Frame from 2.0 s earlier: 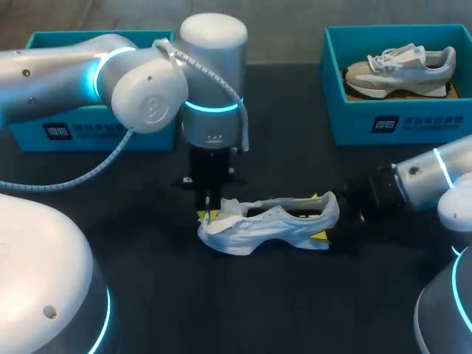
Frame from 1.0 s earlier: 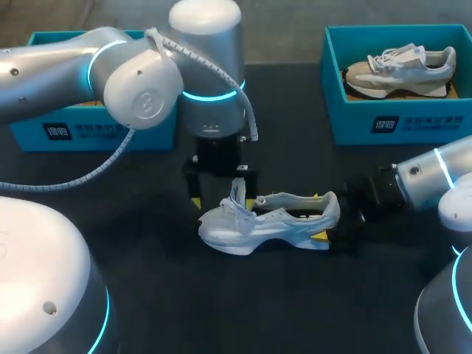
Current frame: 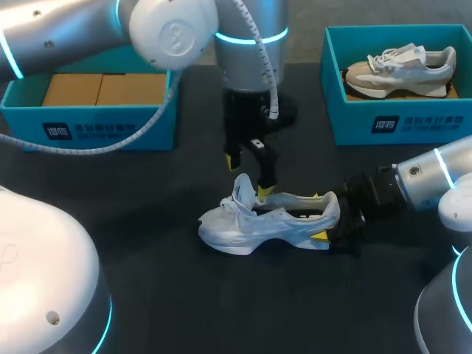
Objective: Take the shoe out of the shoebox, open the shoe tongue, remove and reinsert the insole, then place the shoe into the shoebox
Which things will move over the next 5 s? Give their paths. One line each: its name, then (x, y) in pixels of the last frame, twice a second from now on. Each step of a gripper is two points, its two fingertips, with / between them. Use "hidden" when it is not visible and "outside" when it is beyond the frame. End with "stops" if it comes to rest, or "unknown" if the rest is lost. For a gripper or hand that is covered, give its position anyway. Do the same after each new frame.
robot's left gripper: (236, 170)/(262, 194) (260, 165)/(267, 195) (289, 172)/(289, 180) (302, 190)/(302, 191) (303, 190)/(303, 190) (305, 197)/(304, 197) (299, 210)/(299, 210) (298, 220)/(298, 221) (295, 227)/(294, 232) (292, 228)/(291, 235) (290, 232)/(290, 232)

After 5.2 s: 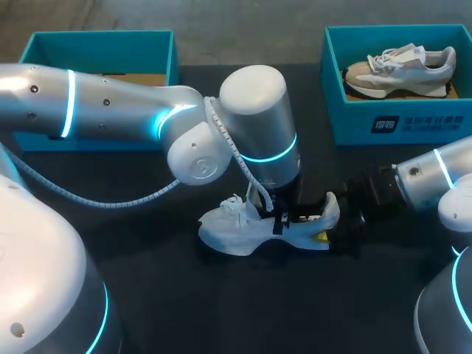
robot's left gripper: (289, 231)/(289, 232) (290, 226)/(290, 227) (292, 217)/(292, 218) (292, 209)/(292, 210) (291, 207)/(291, 208) (289, 207)/(289, 208) (300, 201)/(299, 212) (290, 188)/(288, 228) (289, 184)/(287, 226) (293, 185)/(292, 228) (292, 182)/(289, 224)

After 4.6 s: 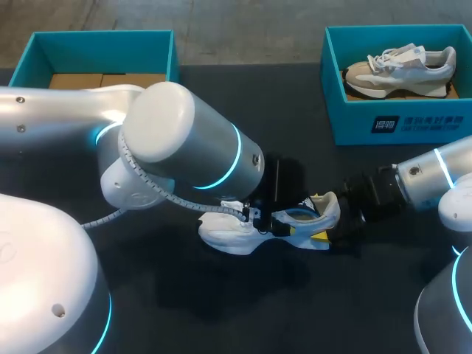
robot's left gripper: (293, 185)/(292, 228) (292, 182)/(290, 225) (299, 182)/(297, 225) (299, 179)/(296, 222) (301, 179)/(298, 220) (303, 177)/(300, 217) (304, 173)/(301, 213) (307, 176)/(303, 214) (306, 184)/(304, 210) (302, 191)/(301, 208) (300, 199)/(299, 205)

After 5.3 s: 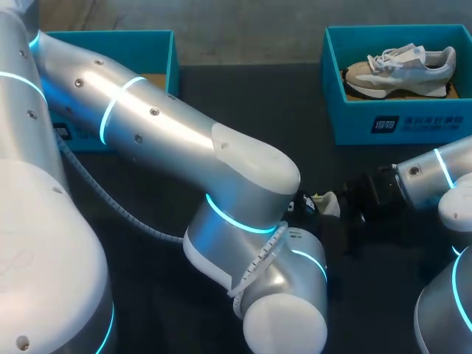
blue and black insole: (273, 216) (277, 210) (283, 203) (287, 195) (291, 189) (292, 185) (293, 183) (294, 182) (292, 179) (290, 174) (296, 151)
robot's left gripper: (299, 202)/(299, 204) (294, 197)/(294, 198) (300, 189)/(301, 191) (303, 179)/(304, 181) (304, 174)/(304, 176) (312, 172)/(312, 174) (313, 161)/(313, 162) (311, 156)/(311, 158) (308, 154)/(308, 156) (305, 146)/(305, 148) (314, 115)/(314, 116)

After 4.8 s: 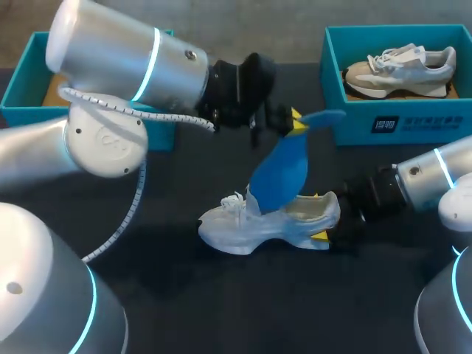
blue and black insole: (288, 159) (308, 138) (324, 120) (321, 112) (318, 114) (318, 114) (319, 111) (319, 111) (311, 114) (303, 116) (296, 118)
robot's left gripper: (304, 127)/(304, 129) (332, 100)/(332, 102) (339, 82)/(339, 82) (327, 73)/(327, 74) (322, 76)/(322, 77) (322, 77)/(322, 78) (320, 65)/(320, 65) (328, 60)/(328, 59) (319, 51)/(319, 50) (309, 57)/(309, 56) (301, 62)/(300, 61)

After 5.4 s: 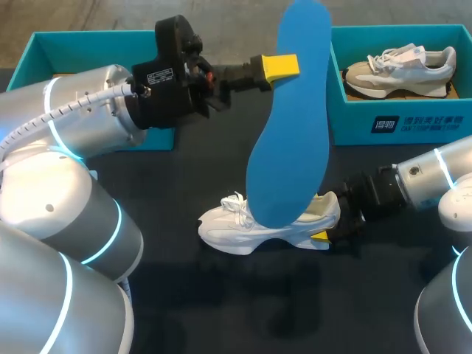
robot's right gripper: (312, 237)/(307, 211) (313, 242)/(307, 209) (315, 236)/(309, 204) (316, 225)/(312, 192) (318, 217)/(317, 183) (316, 212)/(315, 178) (317, 216)/(314, 182) (316, 216)/(313, 182) (317, 217)/(313, 182) (317, 215)/(314, 181) (312, 206)/(311, 172)

